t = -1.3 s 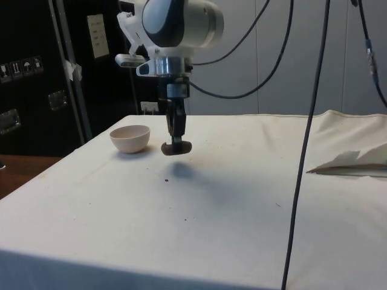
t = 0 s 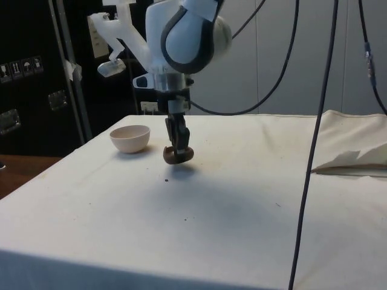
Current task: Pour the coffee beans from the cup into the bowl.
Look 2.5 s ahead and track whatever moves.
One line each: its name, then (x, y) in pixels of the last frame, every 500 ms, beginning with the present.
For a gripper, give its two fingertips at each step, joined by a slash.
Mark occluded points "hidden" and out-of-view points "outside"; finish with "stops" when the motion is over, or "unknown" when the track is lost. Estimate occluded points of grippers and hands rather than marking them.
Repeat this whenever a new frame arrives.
small brown cup: (178, 155) (176, 155) (175, 158) (175, 166) stops
black robot gripper: (181, 160)/(177, 155) (179, 161)/(175, 156) (180, 162)/(173, 155) (181, 165)/(170, 148) (178, 153)/(167, 137) (176, 144)/(165, 129)

